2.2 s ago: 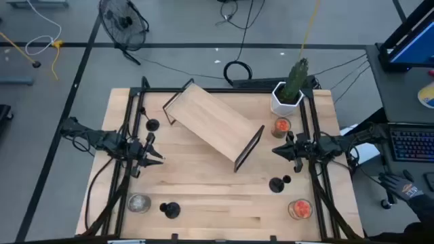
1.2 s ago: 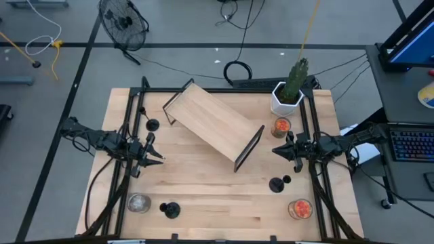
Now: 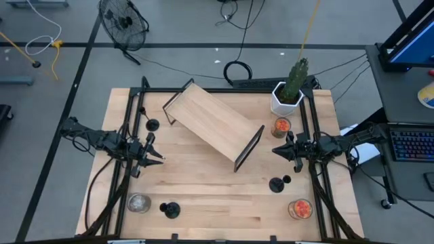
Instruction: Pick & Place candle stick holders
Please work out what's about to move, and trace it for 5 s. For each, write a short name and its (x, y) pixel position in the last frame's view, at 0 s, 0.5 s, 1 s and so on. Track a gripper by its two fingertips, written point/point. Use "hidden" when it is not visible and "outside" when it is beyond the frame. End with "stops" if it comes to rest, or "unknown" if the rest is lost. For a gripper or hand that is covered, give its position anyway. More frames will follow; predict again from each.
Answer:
robot's left gripper: (164, 160)/(163, 164) (164, 160)/(163, 164) (166, 152)/(165, 156) (157, 129)/(157, 133) (141, 112)/(140, 115) (143, 97)/(146, 98) (142, 85)/(145, 86) (173, 101)/(176, 102) (139, 100)/(143, 99) (139, 102)/(143, 103) (137, 104)/(141, 105)

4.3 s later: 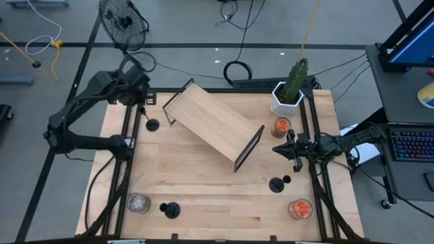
robot's left gripper: (139, 101)/(143, 101) (138, 101)/(142, 101) (138, 105)/(142, 107) (137, 104)/(141, 105) (133, 104)/(142, 108) (133, 106)/(143, 109) (130, 113)/(139, 115) (131, 112)/(140, 115) (132, 107)/(142, 109) (130, 109)/(139, 112) (136, 112)/(144, 115)

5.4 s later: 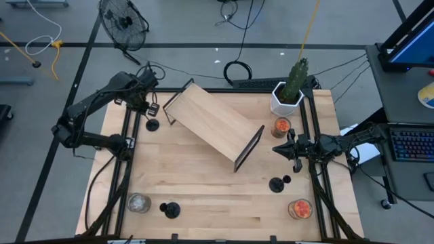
black candlestick holder: (150, 121) (146, 122) (145, 126) (156, 139) (169, 151) (181, 132) (193, 112) (193, 96) (191, 89) stops
robot's left gripper: (140, 111)/(143, 112) (141, 112)/(142, 112) (140, 120)/(141, 120) (150, 132)/(150, 132) (162, 139)/(162, 139) (173, 119)/(173, 119) (185, 103)/(186, 103) (181, 86)/(182, 87) (182, 83)/(182, 83) (181, 81)/(182, 81) (182, 78)/(183, 79)

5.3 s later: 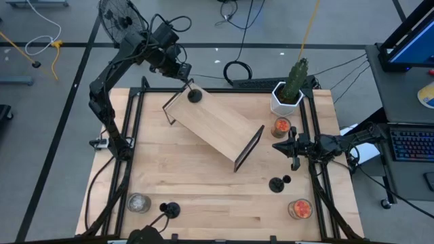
robot's left gripper: (181, 78)/(183, 79) (184, 73)/(186, 73) (184, 69)/(185, 69) (157, 101)/(158, 102) (154, 132)/(154, 133) (159, 168)/(159, 170) (161, 196)/(162, 199) (165, 214)/(166, 216) (158, 214)/(159, 217) (161, 202)/(162, 204) (160, 199)/(162, 202)

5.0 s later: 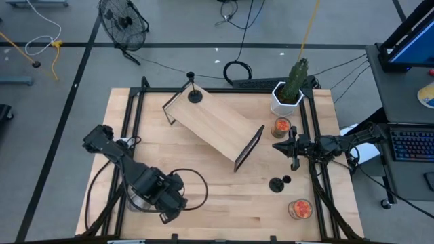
black candlestick holder: hidden hidden hidden hidden hidden hidden hidden (186, 176) (187, 149) (187, 116) (186, 101)
robot's left gripper: (160, 199)/(162, 202) (159, 196)/(163, 205) (153, 197)/(157, 205) (157, 201)/(160, 209) (161, 204)/(162, 207) (161, 206)/(161, 206) (157, 194)/(158, 195) (170, 174)/(170, 175) (176, 144)/(177, 145) (173, 111)/(174, 111) (177, 98)/(177, 99)

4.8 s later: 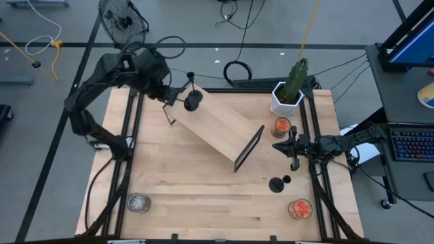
black candlestick holder: (184, 102) (187, 101) (185, 100) (175, 107) (175, 105) (176, 104) stops
robot's left gripper: (172, 97)/(172, 97) (176, 94)/(176, 95) (174, 94)/(174, 94) (163, 102)/(164, 102) (165, 100)/(165, 101) (164, 99)/(165, 99) (166, 95)/(169, 96) (171, 91)/(174, 92) (170, 88)/(173, 88) (164, 85)/(167, 85) (153, 90)/(155, 92)

